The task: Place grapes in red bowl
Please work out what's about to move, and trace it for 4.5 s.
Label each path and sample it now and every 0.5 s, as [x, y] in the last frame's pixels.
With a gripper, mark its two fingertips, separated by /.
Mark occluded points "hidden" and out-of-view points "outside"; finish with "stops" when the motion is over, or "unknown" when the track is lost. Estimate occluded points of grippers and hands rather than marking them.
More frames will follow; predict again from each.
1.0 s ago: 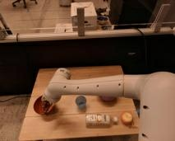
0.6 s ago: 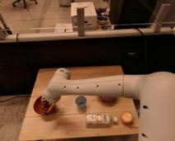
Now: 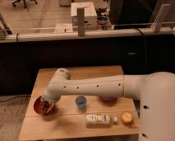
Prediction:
dark grape bunch: [45, 107] [45, 107] [44, 105] [43, 105] [41, 105] [42, 105] [42, 106] stops
robot's right gripper: [49, 105]/[42, 102] [48, 106]/[42, 102] [45, 102]/[44, 102] [44, 101]/[43, 100] [43, 102]/[40, 101] [48, 105]/[35, 99] [50, 106]/[33, 97] [48, 104]/[30, 96] [47, 103]/[28, 94] [47, 103]/[28, 94]

